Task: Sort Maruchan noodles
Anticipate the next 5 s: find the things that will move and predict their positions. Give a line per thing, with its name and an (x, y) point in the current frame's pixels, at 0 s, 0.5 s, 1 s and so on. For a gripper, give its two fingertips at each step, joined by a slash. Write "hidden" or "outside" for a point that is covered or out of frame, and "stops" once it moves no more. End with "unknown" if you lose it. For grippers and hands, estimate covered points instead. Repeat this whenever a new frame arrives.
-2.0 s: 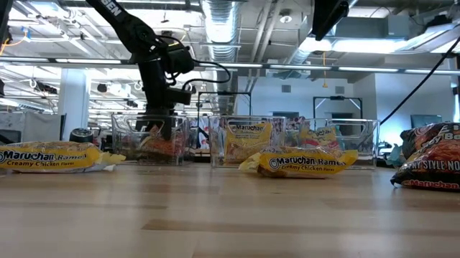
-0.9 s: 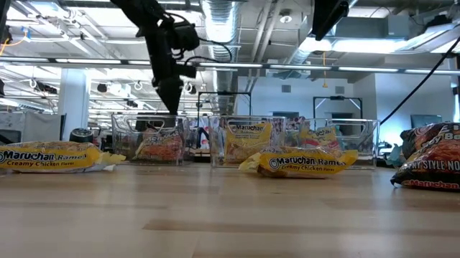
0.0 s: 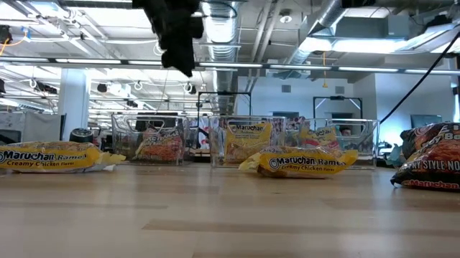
robot's left gripper: (191, 76)/(193, 69) (190, 37)/(189, 26) (177, 9)/outside outside outside outside outside outside outside (157, 1)/outside outside
robot's right gripper: outside/(359, 7) outside outside outside outside outside outside outside outside outside outside

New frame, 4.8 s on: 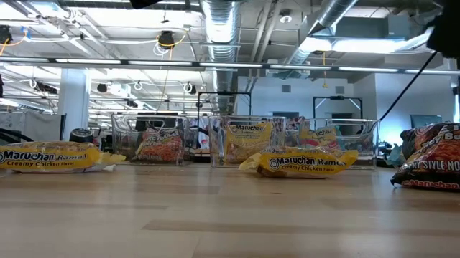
yellow Maruchan ramen packet: hidden hidden hidden hidden hidden hidden (437, 66) (349, 68) (288, 72) (254, 79) (247, 74)
robot's left gripper: outside (163, 3)/outside (163, 4)/outside (164, 4)/outside (164, 4)/outside (164, 4)/outside (162, 5)/outside (164, 9)/outside (166, 11)/outside (172, 26)/(176, 20) (171, 37)/(177, 33)
robot's right gripper: outside outside outside outside outside outside outside (336, 41)/(336, 41) (281, 56)/(281, 56) (263, 64)/(263, 64) (255, 61)/(255, 61)

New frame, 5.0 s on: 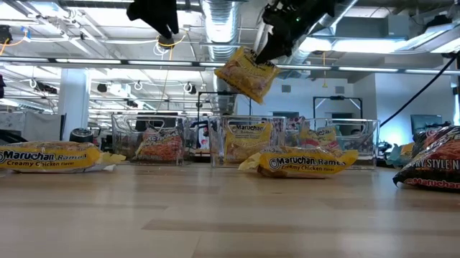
yellow Maruchan ramen packet: (247, 74) (249, 82) (246, 110) (249, 135) (249, 140) stops
robot's left gripper: (171, 37)/(177, 33) (169, 43)/(175, 39) (169, 44)/(175, 41) (169, 44)/(174, 41) (169, 44)/(175, 41) (170, 44)/(175, 40) (170, 44)/(175, 40) (169, 44)/(173, 41) (169, 44)/(174, 40) (167, 44)/(172, 40) (155, 46)/(159, 39)
robot's right gripper: (255, 61)/(255, 61) (257, 69)/(257, 69) (250, 97)/(250, 97) (253, 121)/(253, 121) (251, 129)/(251, 129) (250, 130)/(250, 129) (252, 129)/(252, 125) (256, 107)/(258, 104) (288, 98)/(289, 98) (302, 79)/(301, 85) (333, 51)/(328, 60)

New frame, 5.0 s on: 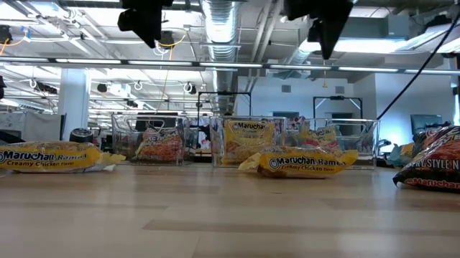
black and red spicy beef noodle packet: (442, 159) (442, 159) (442, 159) (442, 159) (442, 159) (442, 159) (441, 158) (441, 158) (431, 144) (385, 81) (338, 18)
robot's left gripper: (155, 46)/(159, 39) (141, 41)/(145, 32) (120, 35)/(123, 26) (116, 29)/(118, 19) (114, 27)/(115, 16) (116, 27)/(118, 17) (116, 27)/(118, 17) (116, 27)/(118, 17) (116, 27)/(118, 17) (131, 19)/(134, 4) outside
robot's right gripper: (333, 51)/(328, 60) (374, 39)/(367, 50) (427, 33)/(417, 47) outside outside outside outside outside outside (453, 51)/(453, 51) outside

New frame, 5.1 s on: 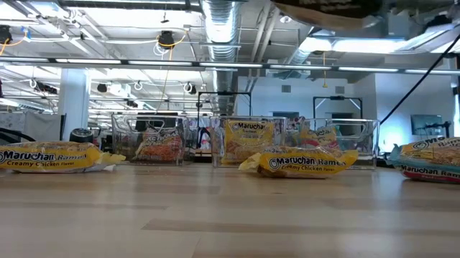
black and red spicy beef noodle packet: (329, 6) (323, 5) (318, 4) (319, 4) (315, 1) (293, 1) (290, 1) (287, 2) (276, 2) (259, 1) (225, 6)

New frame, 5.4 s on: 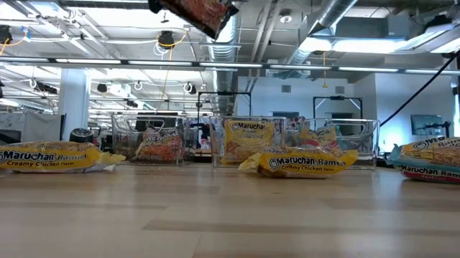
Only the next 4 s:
black and red spicy beef noodle packet: (198, 11) (200, 41) (190, 64) (177, 84) (162, 100) (153, 113) (152, 116) (157, 119) (161, 129)
robot's left gripper: outside (191, 30)/(191, 30) (183, 51)/(183, 51) (167, 77)/(167, 77) (155, 85)/(155, 85) (146, 102)/(146, 102) (143, 106)/(143, 105) (149, 110)/(149, 110) (159, 120)/(159, 120)

